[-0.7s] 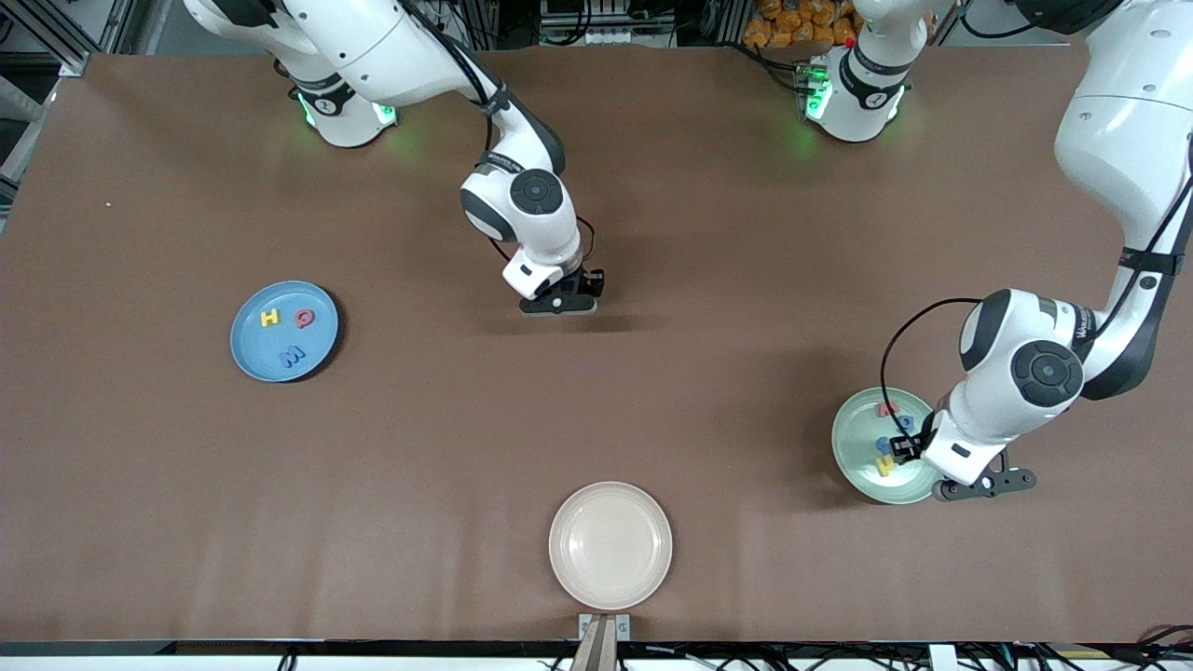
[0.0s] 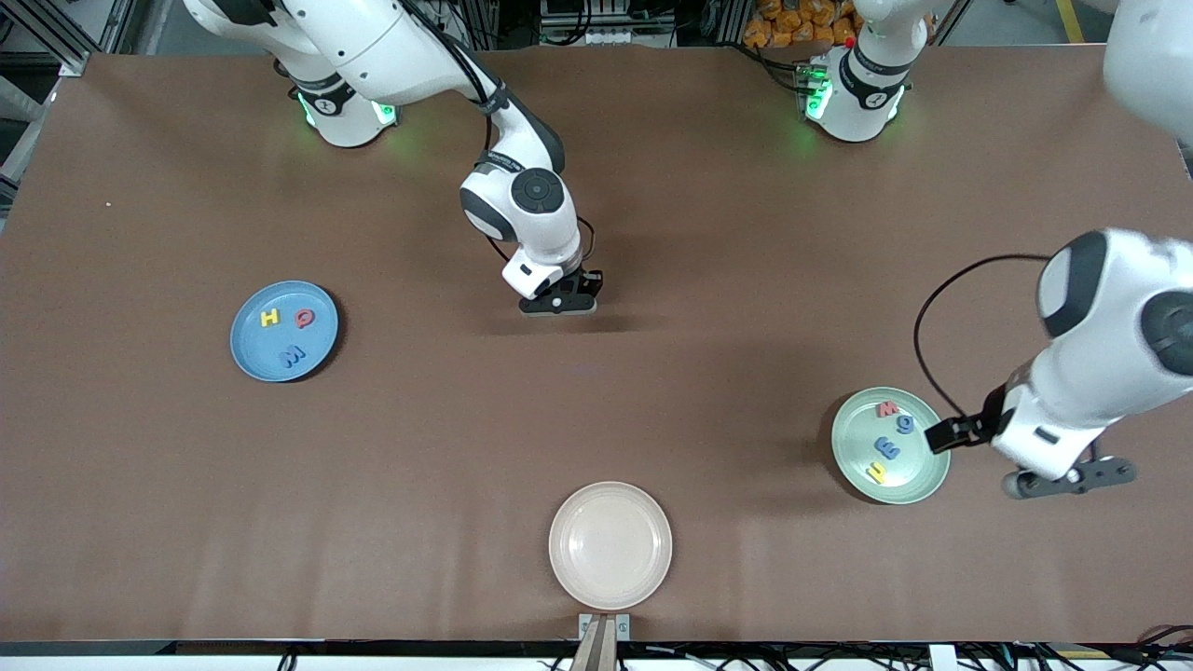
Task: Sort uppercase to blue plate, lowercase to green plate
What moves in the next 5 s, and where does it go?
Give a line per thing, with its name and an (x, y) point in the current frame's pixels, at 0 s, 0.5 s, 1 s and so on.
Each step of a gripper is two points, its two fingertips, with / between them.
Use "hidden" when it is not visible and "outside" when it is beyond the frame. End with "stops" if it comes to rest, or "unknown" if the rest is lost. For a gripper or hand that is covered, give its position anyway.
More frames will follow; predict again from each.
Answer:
robot's left gripper: (939, 447)/(1001, 436) (1029, 375)/(1107, 360) (1059, 350)/(1136, 330) (1085, 274)/(1161, 252) (1091, 260)/(1166, 238) stops
robot's right gripper: (558, 305)/(580, 304) (555, 313)/(576, 312) (482, 360)/(504, 356) (374, 376)/(397, 368) (300, 358)/(321, 347) (312, 337)/(333, 325) (301, 344)/(335, 326) (242, 346)/(286, 330) (134, 306)/(194, 294) (84, 263)/(161, 255) (74, 218)/(152, 211)

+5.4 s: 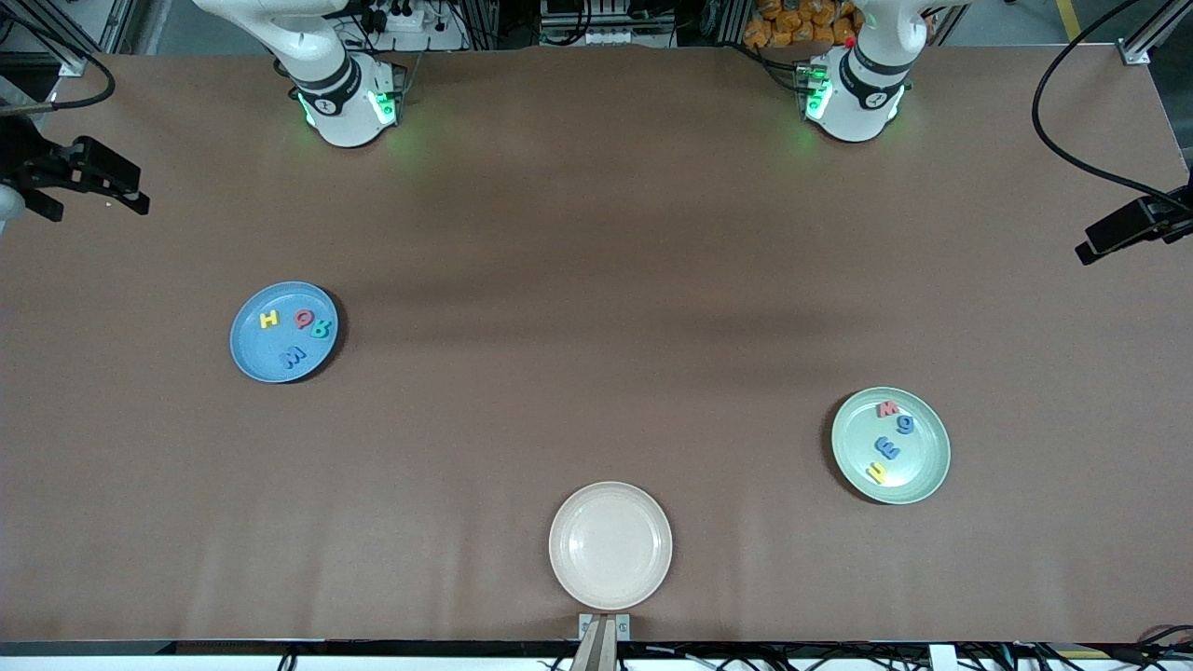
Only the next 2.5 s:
robot's left gripper: (1083, 258)/(1158, 237) (1081, 258)/(1156, 237) (1078, 258)/(1153, 238) (1077, 257)/(1153, 238) (1039, 253)/(1119, 244) (1008, 251)/(1090, 247)
robot's right gripper: (67, 215)/(146, 208) (57, 217)/(138, 212) (55, 219)/(137, 214) (47, 218)/(128, 215) (39, 229)/(118, 231) (31, 239)/(111, 241)

